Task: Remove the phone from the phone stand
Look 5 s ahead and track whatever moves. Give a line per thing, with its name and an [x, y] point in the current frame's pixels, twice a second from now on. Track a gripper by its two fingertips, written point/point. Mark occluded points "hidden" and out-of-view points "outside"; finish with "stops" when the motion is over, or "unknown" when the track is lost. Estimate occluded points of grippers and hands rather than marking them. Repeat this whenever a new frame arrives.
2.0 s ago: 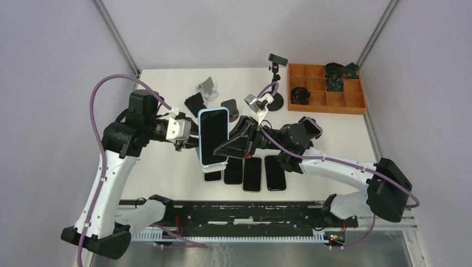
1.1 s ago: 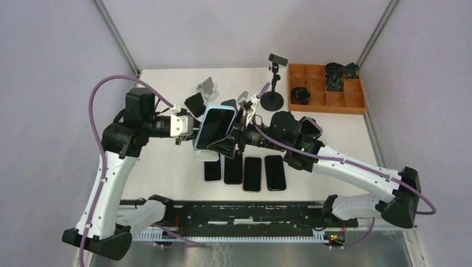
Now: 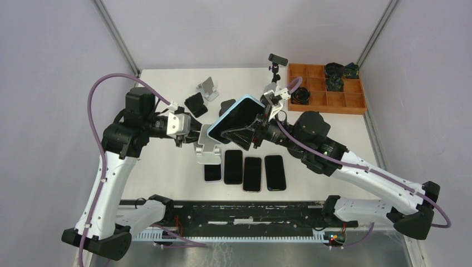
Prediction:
phone with light blue case: [236, 119] [260, 111] [249, 135] [251, 141] [247, 132] stops
robot's right gripper: [222, 129]/[227, 120] [240, 117]/[244, 109] [236, 140]/[242, 137] [240, 148]/[248, 146] [238, 136]/[246, 135] [239, 137]/[252, 135] [246, 131]/[264, 127] [244, 136]/[255, 126] [228, 157]/[228, 145] [218, 149]/[218, 145] [217, 147]/[217, 147]

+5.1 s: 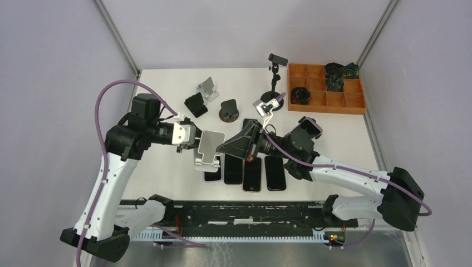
silver folding phone stand: [209, 151] [217, 152] [224, 153] [223, 153] [219, 155] [208, 144] [197, 131] [195, 127] stops
phone with purple case: [308, 129] [308, 129] [308, 129] [308, 129] [308, 129] hidden hidden [308, 129] [308, 129] [308, 129] [299, 124]
black round-base clamp stand: [302, 142] [302, 142] [302, 142] [302, 142] [302, 142] [302, 142] [302, 142] [302, 142] [302, 142] [302, 142] [291, 137]
robot's left gripper: [214, 139]/[214, 142] [214, 126]/[213, 148] [212, 140]/[209, 160] [214, 138]/[212, 154] [213, 148]/[213, 148] [206, 136]/[206, 136] [195, 124]/[195, 124] [191, 117]/[193, 122] [185, 98]/[194, 114] [180, 90]/[192, 106] [176, 87]/[192, 101]
robot's right gripper: [217, 148]/[217, 148] [224, 147]/[224, 147] [229, 152]/[229, 152] [224, 152]/[224, 152] [221, 154]/[222, 152] [231, 140]/[244, 125] [268, 127]/[289, 117] [307, 134]/[331, 133] [302, 143]/[326, 141] [304, 133]/[328, 132] [298, 130]/[309, 128]

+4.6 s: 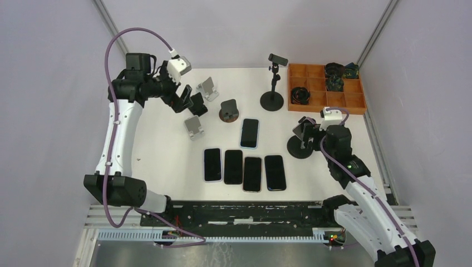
phone with purple case: [308, 129] [295, 122] [283, 116] [270, 112] [251, 123] [234, 134] [231, 145] [229, 154] [227, 147] [223, 154] [219, 157]
black round-base clamp stand: [302, 142] [287, 136] [271, 130] [256, 128] [237, 143] [220, 157] [223, 160] [227, 161] [228, 153] [220, 159] [216, 160]
robot's left gripper: [179, 87]/[192, 103] [177, 90]/[192, 105] [190, 101]/[201, 118] [206, 108]/[211, 131] [221, 121]/[221, 145] [225, 139]/[222, 159] [223, 146]/[222, 154] [222, 136]/[221, 151] [216, 139]/[215, 158] [223, 142]/[219, 162] [222, 149]/[220, 157]
robot's right gripper: [302, 134]/[323, 133] [300, 128]/[305, 128] [288, 125]/[293, 124] [267, 114]/[268, 112] [242, 131]/[242, 128] [234, 134]/[233, 131] [235, 140]/[234, 137] [231, 154]/[231, 151] [230, 150]/[230, 147] [224, 155]/[223, 153] [216, 156]/[216, 153]

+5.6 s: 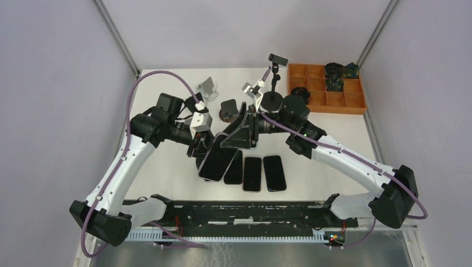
black round-base clamp stand: [214, 159] [215, 159] [216, 158] [216, 158] [215, 160] [213, 163] [212, 166] stops
robot's right gripper: [221, 143]/[220, 135] [227, 132]/[225, 120] [226, 141]/[225, 134] [226, 135]/[225, 134] [228, 135]/[228, 134] [231, 133]/[230, 132] [232, 139]/[231, 135] [228, 140]/[227, 138] [223, 137]/[223, 135] [227, 139]/[225, 134] [224, 140]/[224, 139]

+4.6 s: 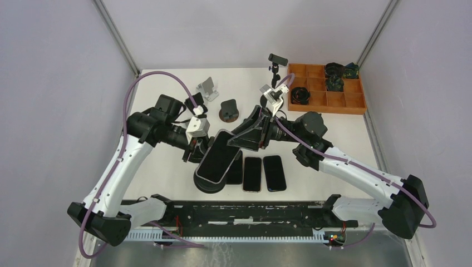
phone with purple case: [218, 156] [220, 153] [223, 152] [224, 155] [226, 157] [227, 158] [228, 158] [227, 157] [227, 157] [231, 173] [240, 223]
black round-base clamp stand: [212, 170] [214, 167] [215, 165] [215, 166] [214, 167] [213, 167] [214, 167] [215, 167] [213, 168] [218, 177] [235, 205]
robot's left gripper: [220, 158]/[218, 163] [220, 156]/[219, 161] [221, 153]/[219, 159] [221, 157]/[219, 162] [220, 158]/[219, 164] [220, 159]/[219, 164] [220, 159]/[219, 165] [222, 157]/[221, 162] [220, 159]/[219, 163] [221, 151]/[218, 168] [225, 144]/[223, 161]
robot's right gripper: [227, 141]/[226, 136] [224, 137]/[224, 135] [227, 131]/[227, 129] [227, 134]/[227, 133] [229, 136]/[228, 135] [232, 136]/[231, 135] [231, 139]/[231, 138] [237, 140]/[233, 131] [226, 147]/[226, 138] [227, 143]/[226, 141] [230, 134]/[230, 134]

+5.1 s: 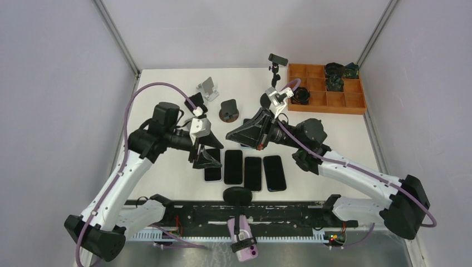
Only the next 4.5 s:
phone with purple case: [243, 238] [243, 238] [243, 238] [250, 217] [262, 185] [255, 159] [241, 147] [244, 151] [250, 161] [251, 162]
black round-base clamp stand: [240, 214] [240, 214] [240, 214] [241, 198] [244, 172] [230, 153] [215, 148] [217, 151] [224, 156] [226, 156]
robot's left gripper: [224, 148]/[222, 165] [236, 189]/[221, 205] [244, 211]/[230, 219] [241, 216]/[239, 217] [255, 190]/[253, 191] [229, 152]/[228, 154] [218, 147]/[217, 149] [221, 147]/[221, 149] [229, 154]/[228, 156] [231, 154]/[230, 156]
robot's right gripper: [227, 134]/[227, 134] [253, 141]/[260, 137] [259, 142]/[268, 137] [264, 138]/[273, 134] [270, 131]/[279, 126] [273, 121]/[283, 102] [278, 136]/[287, 105] [278, 148]/[283, 122] [275, 156]/[276, 132] [277, 156]/[279, 132]

